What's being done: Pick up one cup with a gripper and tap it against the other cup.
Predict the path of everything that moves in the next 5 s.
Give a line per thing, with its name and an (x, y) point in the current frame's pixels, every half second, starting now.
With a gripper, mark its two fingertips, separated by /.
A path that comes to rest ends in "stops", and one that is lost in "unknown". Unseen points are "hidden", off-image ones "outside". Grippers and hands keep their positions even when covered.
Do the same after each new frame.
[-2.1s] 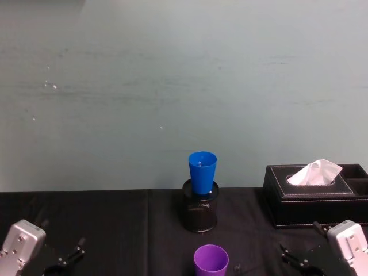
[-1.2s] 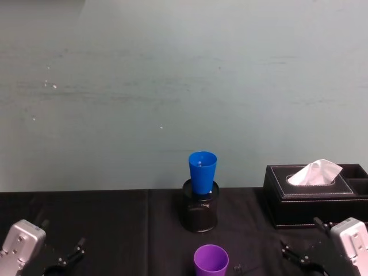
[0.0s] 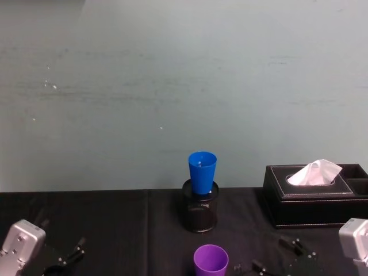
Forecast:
purple plastic cup: (211, 269) (211, 269) (211, 269) (211, 269) (210, 269) (208, 268) (208, 268) (208, 268) (209, 266) (211, 253) (212, 233)
robot's right gripper: (253, 263)/(279, 240) (232, 273)/(254, 247) outside/(239, 252) outside/(224, 248) (195, 272)/(214, 243) (189, 271)/(208, 242) (189, 271)/(208, 243) (190, 267)/(205, 245) (191, 267)/(205, 246) (194, 248)/(210, 228) (194, 228)/(210, 208)

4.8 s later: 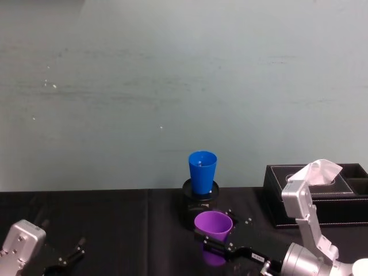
purple plastic cup: (213, 237) (211, 229) stops
robot's right gripper: (195, 233)/(211, 214) (193, 223)/(209, 204) stops

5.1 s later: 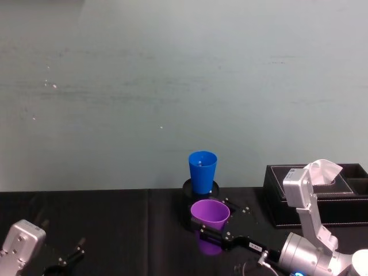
purple plastic cup: (210, 227) (208, 221) (206, 207) (205, 199) (203, 193) (203, 187) (203, 182) stops
robot's right gripper: (191, 221)/(207, 202) (189, 218)/(206, 199) (189, 200)/(207, 184) (189, 189)/(207, 176) (186, 184)/(204, 172) (186, 179)/(203, 167) (186, 173)/(204, 161) stops

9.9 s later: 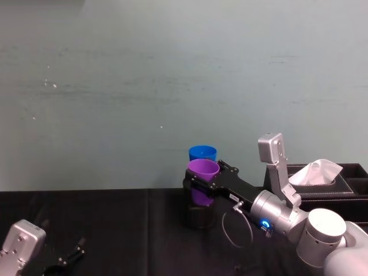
purple plastic cup: (203, 181) (203, 181) (202, 183) (201, 189) (203, 204) (208, 221) (208, 243) (208, 257) (207, 265) (208, 270) (208, 271)
robot's right gripper: (186, 172)/(204, 161) (186, 172)/(204, 161) (187, 172)/(204, 161) (184, 181)/(201, 168) (186, 197)/(202, 182) (190, 215)/(206, 198) (191, 242)/(207, 223) (190, 251)/(205, 231) (190, 261)/(205, 241) (190, 267)/(205, 246) (191, 268)/(206, 248)

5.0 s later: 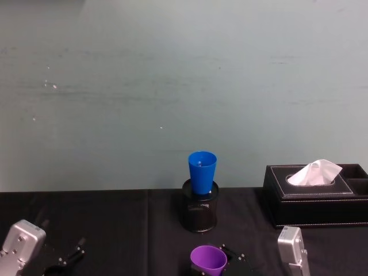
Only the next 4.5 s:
robot's right gripper: (191, 268)/(206, 248) (190, 271)/(207, 247) (189, 271)/(208, 244) (192, 248)/(214, 222) (217, 209)/(245, 195) (231, 209)/(262, 202) (231, 217)/(261, 209) stops

